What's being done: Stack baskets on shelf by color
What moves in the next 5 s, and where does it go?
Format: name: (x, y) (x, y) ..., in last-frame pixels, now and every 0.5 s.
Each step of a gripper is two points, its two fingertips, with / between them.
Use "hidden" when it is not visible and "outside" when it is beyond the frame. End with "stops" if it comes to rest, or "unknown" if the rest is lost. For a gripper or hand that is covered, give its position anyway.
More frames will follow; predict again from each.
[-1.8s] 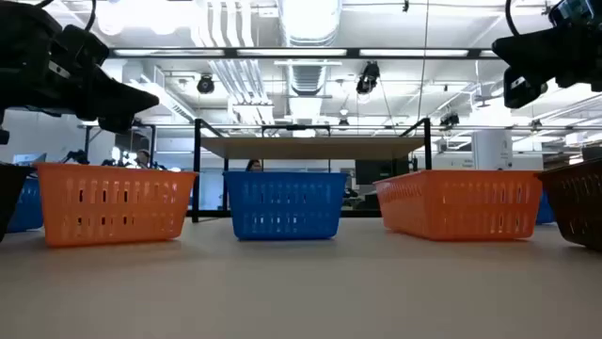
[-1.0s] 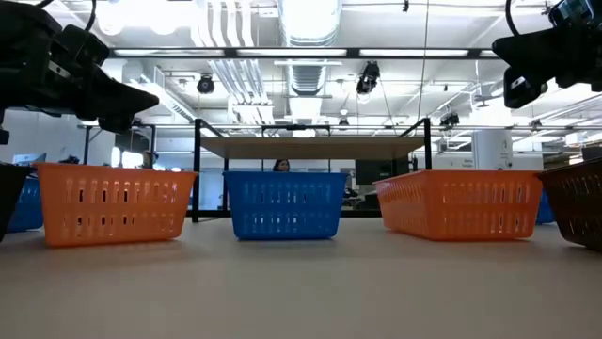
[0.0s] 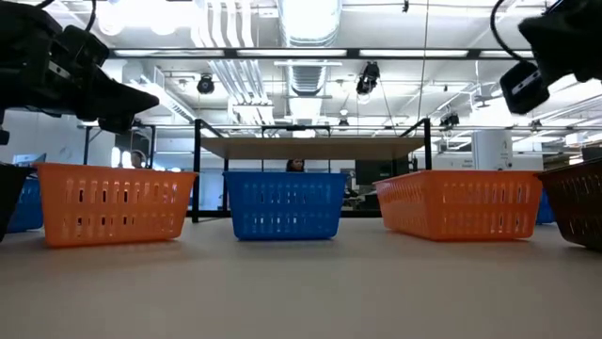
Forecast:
orange plastic basket: (459, 204) (459, 204) (459, 204) (459, 204) (459, 204) (408, 131) (369, 81) (377, 115) (386, 121) stops
robot's right gripper: (513, 74)/(513, 74) (442, 88)/(440, 89) (438, 122)/(414, 132) (431, 191)/(417, 195) (434, 205)/(430, 206) (419, 181)/(418, 181) (346, 59)/(346, 59) (366, 109)/(366, 109) (376, 121)/(376, 120) (376, 101)/(377, 100) (439, 63)/(438, 74)

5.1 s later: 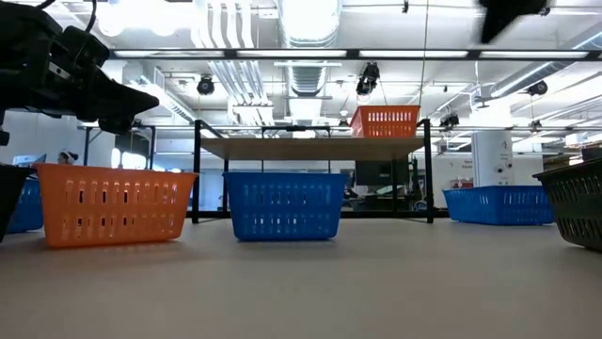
black plastic basket: (581, 203) (582, 203) (584, 202) (546, 112) (360, 50) (310, 93) (314, 117) (315, 122) stops
robot's left gripper: (154, 110)/(154, 110) (154, 110)/(154, 110) (154, 110)/(154, 110) (154, 110)/(154, 110) (154, 110)/(154, 110) (154, 110)/(154, 110) (154, 110)/(154, 110) (154, 110)/(154, 110) (154, 110)/(154, 110) (157, 91)/(157, 91) outside
robot's right gripper: (477, 55)/(476, 71) outside outside outside (331, 39)/(331, 39) (312, 101)/(312, 101) (319, 125)/(319, 125) (321, 125)/(322, 125) (321, 79)/(321, 81) (358, 122)/(357, 124) (391, 162)/(391, 163)

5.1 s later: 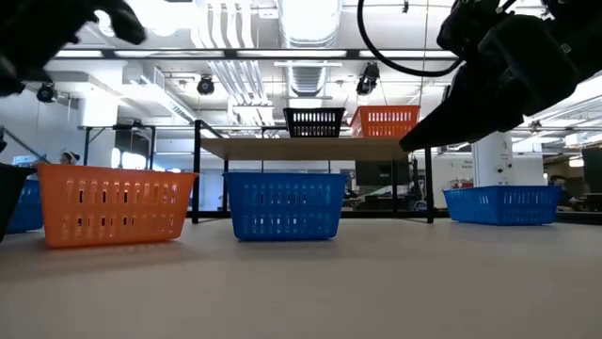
blue plastic basket: (286, 205) (286, 205) (286, 205) (292, 206) (267, 101) (241, 58) (246, 114) (250, 125) stops
robot's left gripper: outside (256, 98)/(256, 98) (278, 166)/(273, 161) (294, 203)/(293, 203) (252, 66)/(252, 66) (240, 44)/(240, 44) (247, 117)/(247, 117) (250, 122)/(250, 122) (249, 121)/(248, 122) (235, 93)/(234, 94) (242, 78)/(241, 76)
robot's right gripper: (390, 162)/(391, 162) (400, 183)/(400, 183) (417, 187)/(417, 187) (431, 184)/(430, 183) (432, 183)/(431, 182) (426, 173)/(426, 172) (426, 171)/(426, 171) (425, 171)/(426, 170) (425, 171)/(425, 170) (432, 176)/(431, 176) (443, 104)/(443, 107)

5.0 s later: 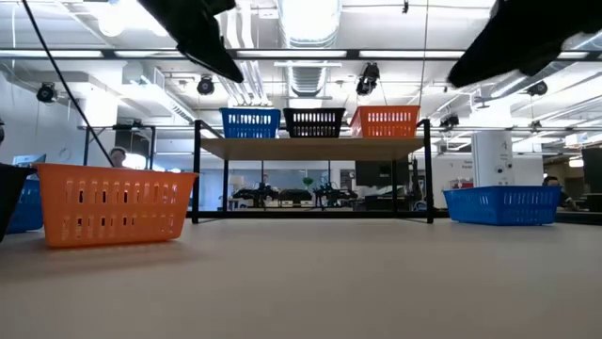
orange plastic basket: hidden hidden hidden hidden hidden (463, 47) (388, 41) (383, 85) (382, 99) (383, 114) (384, 120)
robot's left gripper: (242, 78)/(241, 76) (254, 49)/(248, 41) (275, 94)/(270, 89) (283, 90)/(278, 85) (282, 91)/(278, 86) (280, 97)/(274, 94) (281, 125)/(275, 125) (281, 131)/(275, 130) (281, 130)/(276, 129) (281, 130)/(276, 129) (282, 125)/(279, 123)
robot's right gripper: (443, 104)/(443, 107) outside outside outside outside outside (387, 44)/(387, 44) (394, 90)/(394, 90) (391, 100)/(391, 100) (394, 108)/(391, 108) (387, 76)/(385, 80)

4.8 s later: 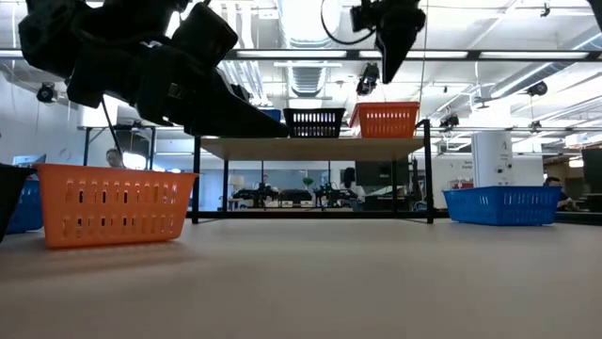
blue plastic basket: (23, 204) (23, 204) (23, 204) (23, 204) (23, 204) (23, 201) (35, 166) (150, 31) (245, 82) (245, 98) (248, 117)
robot's left gripper: (281, 130)/(277, 129) (271, 110)/(267, 106) (182, 102)/(175, 91) (70, 114)/(55, 91) outside outside outside outside (254, 73)/(254, 73) (254, 93)/(254, 93) (256, 102)/(256, 102)
robot's right gripper: (387, 88)/(386, 89) (384, 77)/(382, 82) (393, 175)/(392, 174) (400, 205)/(399, 203) (390, 196)/(389, 193) (391, 196)/(390, 194) (396, 198)/(395, 195) (394, 194)/(393, 191) (385, 183)/(385, 181) (383, 178)/(382, 177) (382, 178)/(382, 176)

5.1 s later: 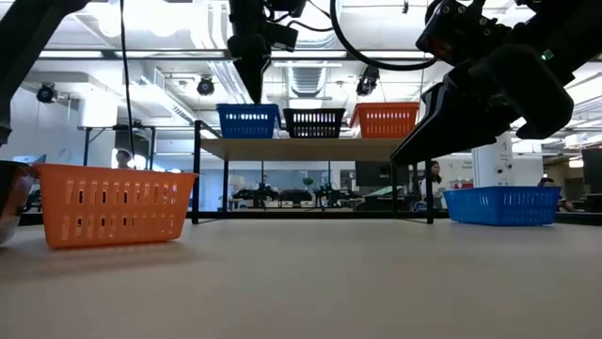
black plastic basket: (11, 202) (11, 202) (11, 202) (11, 202) (11, 202) (21, 206) (83, 184) (178, 146) (274, 108) (306, 108) (303, 114)
orange plastic basket: (115, 204) (115, 204) (115, 204) (115, 204) (115, 204) (132, 204) (140, 204) (142, 204) stops
robot's left gripper: (256, 101)/(255, 102) (240, 63)/(239, 61) (256, 74)/(254, 69) (179, 119)/(173, 116) outside outside outside outside (304, 58)/(304, 58) (301, 106)/(301, 106) (300, 109)/(300, 109)
robot's right gripper: (382, 178)/(382, 176) (413, 187)/(411, 186) (512, 178)/(511, 177) (385, 145)/(383, 149) (353, 188)/(349, 186) (360, 144)/(355, 146) (384, 99)/(379, 102) (441, 173)/(436, 174) (436, 188)/(433, 188) (428, 178)/(426, 178) (428, 177)/(425, 177)

